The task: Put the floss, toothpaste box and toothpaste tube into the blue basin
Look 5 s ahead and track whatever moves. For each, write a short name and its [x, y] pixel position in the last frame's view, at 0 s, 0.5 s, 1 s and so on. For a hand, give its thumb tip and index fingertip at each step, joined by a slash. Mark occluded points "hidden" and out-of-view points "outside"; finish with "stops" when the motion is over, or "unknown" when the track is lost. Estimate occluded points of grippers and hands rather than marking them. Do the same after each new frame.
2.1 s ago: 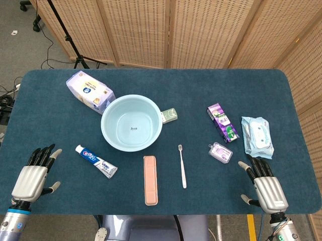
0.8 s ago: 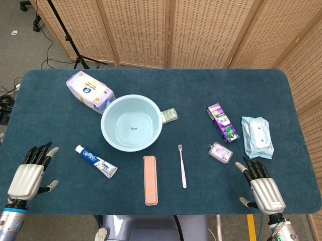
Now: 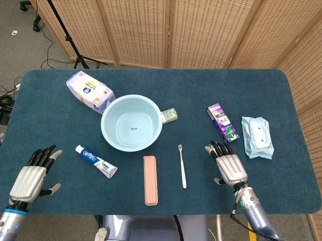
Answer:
clear floss box: [221, 153] [221, 153] [221, 153] [221, 153] [221, 153] [222, 157] [225, 159] [221, 153] [205, 146] [186, 136] [165, 131]
left robot hand: [59, 185]/[61, 151] [61, 187]/[64, 154] [62, 188]/[66, 155] [63, 188]/[68, 156] [64, 189]/[69, 156] [64, 188]/[68, 155] [63, 187]/[67, 155] [62, 187]/[66, 154] [63, 189]/[67, 155] [63, 187]/[67, 154] [61, 185]/[64, 151]
right robot hand: [215, 179]/[206, 148] [218, 170]/[210, 140] [225, 168]/[218, 138] [226, 169]/[220, 140] [225, 169]/[219, 142] [225, 167]/[221, 146] [228, 168]/[223, 148] [224, 163]/[219, 143] [209, 157]/[201, 136] [190, 147]/[182, 126] [169, 142]/[160, 121]

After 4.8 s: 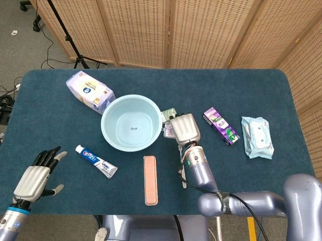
clear floss box: [175, 131] [155, 133] [141, 137] [136, 140] hidden [142, 125] stops
left robot hand: [62, 186]/[66, 153] [60, 184]/[63, 150] [60, 183]/[62, 150] [60, 183]/[62, 150] [60, 183]/[62, 150] [61, 184]/[63, 150] [64, 187]/[68, 154] [66, 188]/[71, 156] [65, 188]/[71, 156] [66, 189]/[71, 158] [67, 189]/[73, 159]
right robot hand: [180, 141]/[171, 120] [158, 144]/[149, 123] [143, 148]/[133, 127] [139, 151]/[129, 129] [141, 150]/[131, 127] [160, 146]/[150, 123] [193, 160]/[185, 134] [217, 175]/[212, 147] [219, 172]/[213, 142] [220, 154]/[214, 119] [225, 138]/[222, 106]

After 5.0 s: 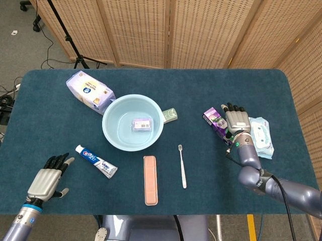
purple toothpaste box: [221, 126] [221, 126] [221, 126] [221, 126] [221, 126] [221, 126] [221, 126] [223, 124] [222, 119] [208, 114] [179, 116]
right robot hand: [225, 138]/[222, 106] [226, 134]/[225, 108] [227, 133]/[226, 111] [227, 134]/[227, 115] [228, 135]/[229, 117] [229, 135]/[229, 120] [229, 136]/[230, 121] [231, 135]/[231, 121] [231, 134]/[232, 116] [219, 131]/[219, 110] [192, 132]/[190, 111]

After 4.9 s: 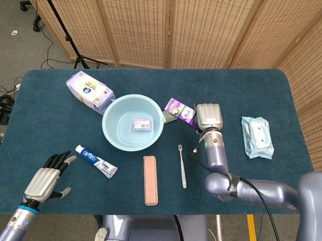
purple toothpaste box: [185, 114] [155, 123] [144, 130] [138, 135] [141, 135] [142, 132] stops
left robot hand: [69, 189]/[75, 157] [68, 188]/[74, 156] [70, 189]/[75, 157] [70, 189]/[76, 158] [70, 189]/[76, 158] [70, 189]/[76, 158] [72, 190]/[77, 159] [74, 191]/[80, 159] [76, 194]/[83, 162] [76, 188]/[84, 156] [77, 180]/[87, 151]
right robot hand: [198, 131]/[196, 109] [171, 138]/[166, 116] [160, 146]/[155, 123] [155, 150]/[148, 125] [153, 149]/[146, 123] [157, 142]/[151, 114] [182, 140]/[178, 107] [217, 155]/[214, 118] [250, 174]/[256, 136] [260, 180]/[268, 142] [268, 184]/[279, 146]

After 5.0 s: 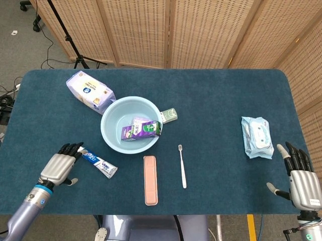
blue and white toothpaste tube: [97, 162] [97, 163] [97, 164] [98, 163] [100, 154] [101, 141] [106, 142] [113, 148] [114, 143] [113, 134] [115, 129]
light blue basin: [132, 125] [132, 125] [132, 125] [132, 125] [132, 124] [134, 119] stops
left robot hand: [77, 180]/[87, 151] [82, 175]/[92, 151] [86, 171]/[95, 151] [87, 167]/[96, 150] [90, 159]/[99, 143] [95, 148]/[102, 132] [100, 148]/[106, 133] [106, 153]/[112, 139] [109, 148]/[112, 134] [107, 140]/[110, 127] [110, 136]/[114, 121]
right robot hand: [268, 184]/[279, 146] [271, 183]/[283, 144] [273, 182]/[287, 144] [272, 182]/[287, 144] [273, 182]/[288, 143] [273, 181]/[290, 143] [275, 180]/[292, 142] stops

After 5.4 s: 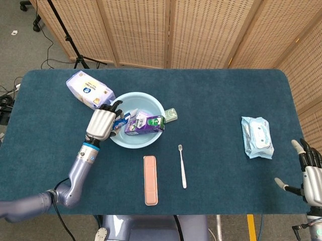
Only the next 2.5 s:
left robot hand: [117, 132]/[122, 115] [119, 132]/[124, 103] [98, 149]/[105, 118] [75, 168]/[83, 136] [59, 173]/[62, 141] [52, 174]/[54, 142]
right robot hand: [276, 179]/[293, 141] [275, 179]/[291, 142] [273, 181]/[289, 143] [271, 183]/[285, 144] [267, 185]/[277, 146] [263, 186]/[270, 148]

